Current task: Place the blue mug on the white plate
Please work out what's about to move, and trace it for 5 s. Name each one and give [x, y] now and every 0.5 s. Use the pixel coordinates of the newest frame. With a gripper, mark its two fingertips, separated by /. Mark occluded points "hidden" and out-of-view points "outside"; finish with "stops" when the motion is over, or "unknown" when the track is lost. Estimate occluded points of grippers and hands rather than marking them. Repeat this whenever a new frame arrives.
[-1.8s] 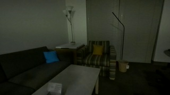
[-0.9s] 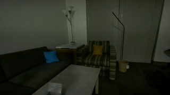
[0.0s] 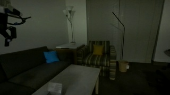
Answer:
gripper: [7, 45]/outside [11, 47]/outside [18, 55]/[3, 53] [21, 70]/[8, 67] [20, 74]/[7, 71] [21, 92]/[7, 91] outside outside outside outside outside

